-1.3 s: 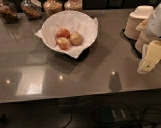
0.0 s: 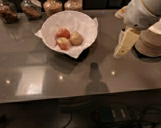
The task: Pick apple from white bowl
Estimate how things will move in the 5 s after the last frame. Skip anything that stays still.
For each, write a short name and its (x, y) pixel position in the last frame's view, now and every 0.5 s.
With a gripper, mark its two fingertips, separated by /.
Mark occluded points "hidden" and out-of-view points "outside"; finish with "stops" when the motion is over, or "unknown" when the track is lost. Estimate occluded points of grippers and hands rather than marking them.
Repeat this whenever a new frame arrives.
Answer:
robot gripper: (116, 56)/(116, 15) (102, 47)/(100, 10) (88, 38)/(86, 5) (88, 39)/(85, 5) (83, 36)/(80, 9) (79, 31)/(77, 18) (78, 37)/(75, 21) (78, 41)/(75, 23) (77, 44)/(75, 26) (77, 45)/(75, 29) (76, 45)/(74, 31)

